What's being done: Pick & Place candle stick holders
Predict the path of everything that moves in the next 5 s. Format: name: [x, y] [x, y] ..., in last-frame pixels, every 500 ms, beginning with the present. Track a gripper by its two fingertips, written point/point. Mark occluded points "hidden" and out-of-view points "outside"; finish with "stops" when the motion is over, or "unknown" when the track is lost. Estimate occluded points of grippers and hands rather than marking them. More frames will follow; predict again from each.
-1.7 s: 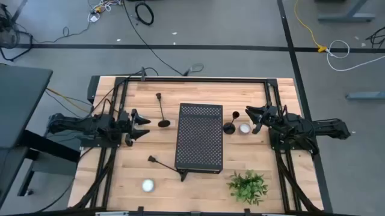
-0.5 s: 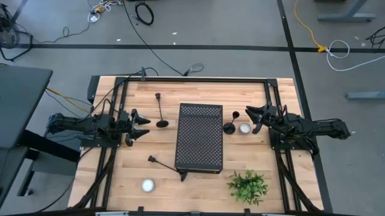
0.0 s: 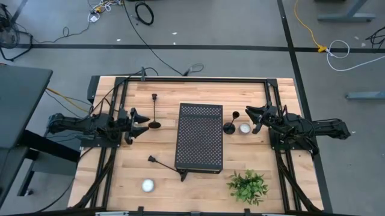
tall black candlestick holder: [155, 112] [158, 112] [162, 112] [164, 111] [162, 111] [158, 112] stops
robot's left gripper: [151, 119]/[150, 127] [149, 107]/[153, 111] [159, 105]/[165, 105] [164, 103]/[171, 101] [158, 106]/[166, 104] [157, 110]/[165, 108] [156, 109]/[164, 107] [155, 109]/[163, 107] stops

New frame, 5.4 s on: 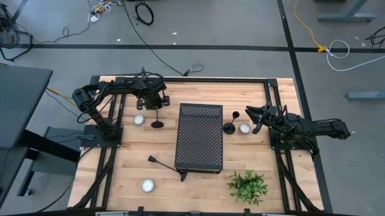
tall black candlestick holder: [157, 112] [156, 112] [156, 112] [163, 103] [173, 92] [183, 94] [192, 101] [196, 104] [198, 105] stops
robot's left gripper: [156, 109]/[160, 109] [157, 109]/[158, 109] [157, 109]/[157, 109] [165, 100]/[166, 100] [177, 87]/[177, 87] [189, 94]/[189, 94] [196, 103]/[196, 103] [201, 105]/[201, 106] [201, 103]/[201, 104] [205, 103]/[205, 103] [205, 104]/[205, 106]

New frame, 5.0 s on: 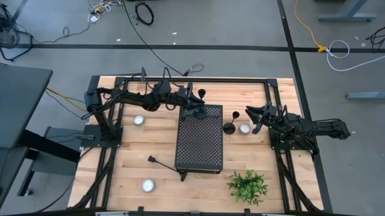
robot's left gripper: [205, 104]/[205, 106] [205, 101]/[205, 105] [205, 101]/[205, 105] [205, 101]/[205, 104] [206, 100]/[205, 104] [205, 99]/[203, 108] [196, 96]/[193, 106] [181, 111]/[180, 120] [167, 129]/[166, 140] [162, 142]/[161, 153] [160, 153]/[160, 163]

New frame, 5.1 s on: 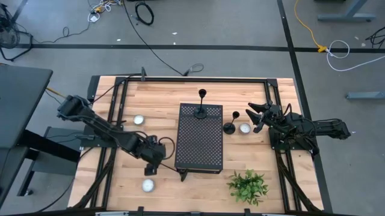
medium black candlestick holder: [169, 168] [169, 168] [169, 168] [169, 168] [169, 168] [167, 168] [165, 168] [166, 168] [169, 168] [172, 165] [177, 150]
robot's left gripper: [159, 154]/[159, 164] [152, 155]/[152, 165] [151, 154]/[150, 164] [152, 154]/[150, 163] [152, 155]/[151, 163] [151, 157]/[150, 163] [147, 158]/[146, 163] [143, 157]/[141, 163] [140, 157]/[138, 163] [149, 157]/[149, 163] [148, 161]/[151, 166]

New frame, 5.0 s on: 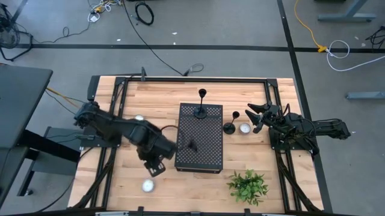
medium black candlestick holder: [177, 150] [179, 141] [175, 138] [174, 136] [176, 137] [176, 137] [176, 137] [177, 137] [178, 137] stops
robot's left gripper: [148, 161]/[151, 166] [153, 156]/[157, 159] [155, 154]/[161, 155] [156, 152]/[163, 152] [158, 152]/[164, 152] [158, 152]/[164, 153] [158, 152]/[164, 153] [159, 153]/[164, 153] [159, 153]/[165, 153] [161, 151]/[167, 153] [169, 150]/[175, 151]
robot's right gripper: [245, 110]/[247, 105] [245, 110]/[247, 105] [243, 115]/[245, 109] [249, 128]/[247, 119] [224, 137]/[223, 128] [192, 144]/[194, 134] [179, 149]/[180, 139] [172, 145]/[174, 136] [173, 141]/[173, 141] [173, 140]/[173, 140] [174, 138]/[174, 138]

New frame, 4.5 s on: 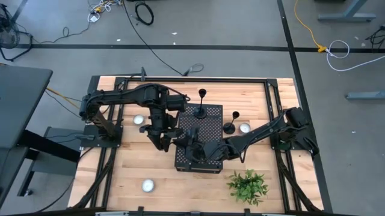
medium black candlestick holder: [179, 137] [180, 136] [180, 134] [180, 130] [159, 130] [137, 131] [151, 145] [164, 158] [164, 158] [161, 160] [153, 164]
robot's left gripper: [161, 151]/[167, 153] [169, 150]/[175, 151] [166, 145]/[170, 147] [162, 138]/[166, 140] [167, 129]/[168, 134] [179, 112]/[180, 119] [176, 112]/[177, 119] [172, 115]/[172, 122] [160, 134]/[157, 140] [148, 145]/[146, 148] [153, 153]/[151, 155]
robot's right gripper: [173, 140]/[173, 140] [174, 138]/[174, 138] [174, 136]/[174, 135] [174, 129]/[174, 129] [175, 123]/[175, 122] [179, 118]/[179, 117] [180, 122]/[180, 122] [181, 130]/[181, 130] [182, 135]/[182, 135] [196, 140]/[196, 140] [209, 140]/[209, 140]

